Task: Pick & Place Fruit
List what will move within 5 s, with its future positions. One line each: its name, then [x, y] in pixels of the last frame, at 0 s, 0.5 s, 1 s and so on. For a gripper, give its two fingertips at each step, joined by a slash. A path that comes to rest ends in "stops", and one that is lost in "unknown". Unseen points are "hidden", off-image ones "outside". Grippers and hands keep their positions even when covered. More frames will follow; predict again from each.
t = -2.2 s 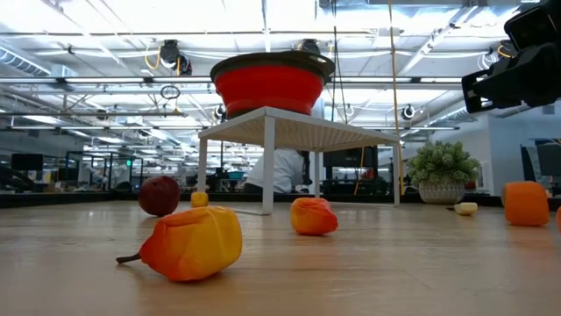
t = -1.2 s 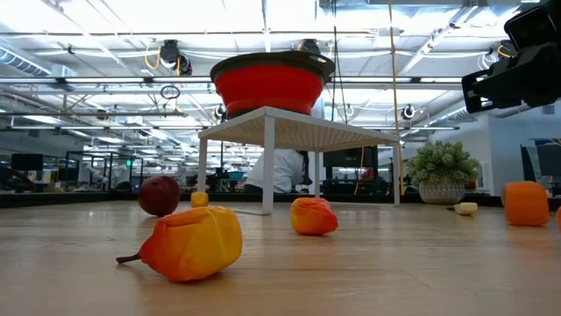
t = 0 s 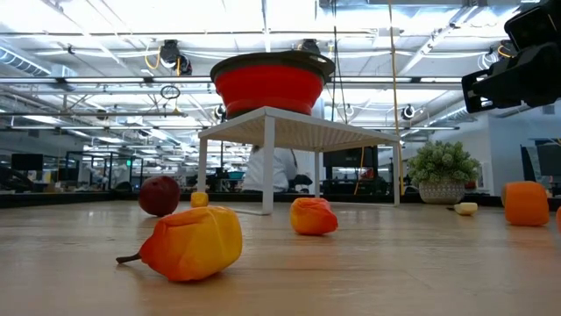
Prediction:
red fruit: hidden hidden hidden hidden [275, 8] [260, 28] hidden hidden hidden hidden hidden
robot's left gripper: outside outside outside outside [277, 17]/[290, 2] [260, 42]/[273, 32] [268, 73]/[280, 65] [248, 91]/[261, 84] [245, 92]/[259, 85] [242, 93]/[257, 86] [241, 93]/[259, 86]

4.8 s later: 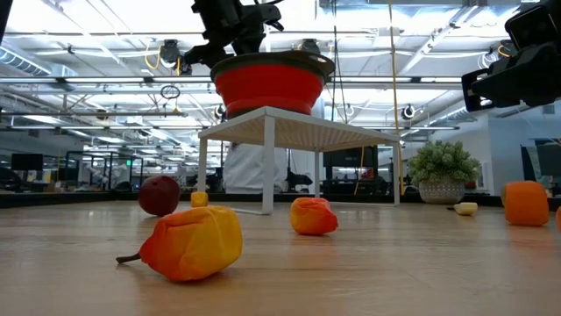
robot's left gripper: [242, 93]/[257, 86] [239, 94]/[260, 85] [233, 59]/[251, 42] [223, 8]/outside outside [168, 42]/[184, 33] [137, 94]/[153, 92] [126, 121]/[157, 119] [115, 159]/[167, 160] [135, 172]/[181, 174] [149, 174]/[193, 174]

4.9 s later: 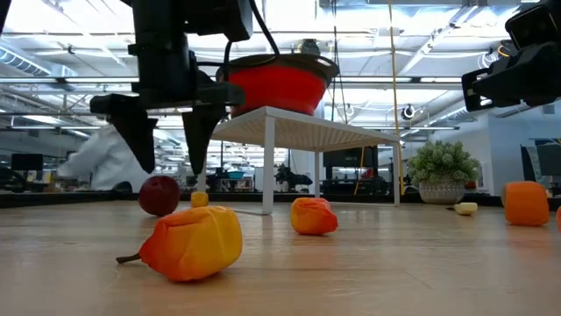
dark red apple: [160, 196] [160, 196] [156, 196] [157, 196] [157, 196] [147, 190] [131, 181] [126, 140] hidden hidden hidden
robot's left gripper: [150, 174]/[195, 174] [140, 173]/[184, 174] [127, 192]/[172, 195] [136, 200]/[180, 202] [134, 211]/[179, 212] [143, 210]/[176, 211] [123, 203]/[152, 204] [121, 163]/[151, 156] [231, 49]/outside outside outside

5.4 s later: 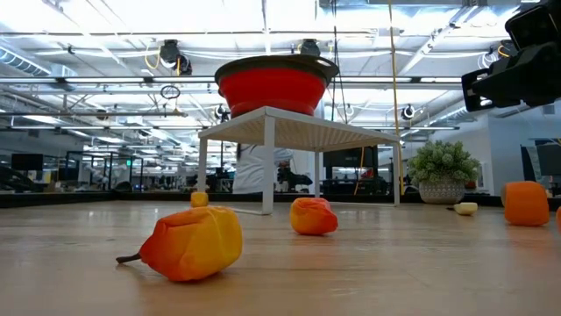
robot's left gripper: outside outside outside outside outside outside outside outside outside outside [281, 36]/[298, 28]

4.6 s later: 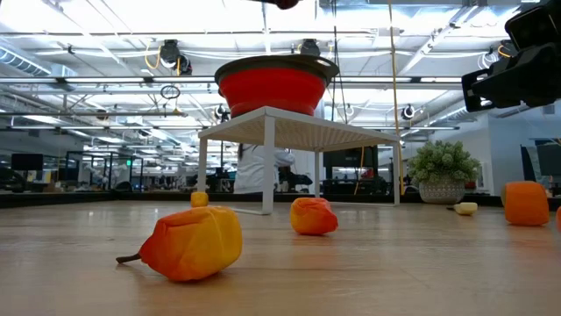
robot's left gripper: outside [282, 46]/[298, 37] [268, 70]/[284, 62] [258, 76]/[275, 66] [258, 82]/[273, 75] [259, 88]/[273, 83] [261, 89]/[275, 84] [259, 88]/[277, 81] [246, 37]/[262, 22] [209, 19]/[219, 0] [175, 26]/[182, 15]

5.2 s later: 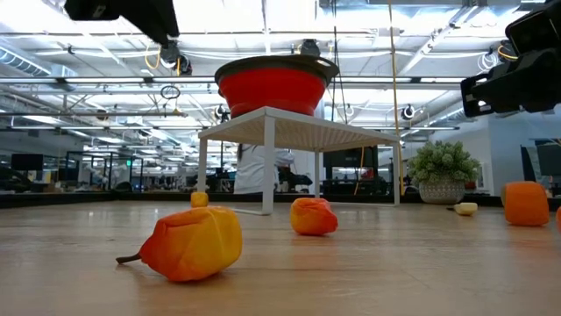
robot's left gripper: [172, 46]/[180, 39] [186, 109]/[188, 108] [181, 132]/[203, 126] [162, 146]/[207, 138] [170, 181]/[212, 175] [185, 181]/[222, 182] [182, 191]/[218, 192] [184, 191]/[219, 193] [191, 205]/[223, 208] [198, 210]/[215, 211] [195, 212]/[205, 213]
robot's right gripper: [478, 114]/[478, 114] [473, 107]/[473, 107] [473, 105]/[473, 105] [473, 106]/[473, 106] [472, 106]/[472, 106] [472, 106]/[472, 106] [473, 107]/[473, 107] [472, 108]/[472, 108] [473, 109]/[473, 109] [463, 112]/[463, 112] [463, 113]/[463, 113]

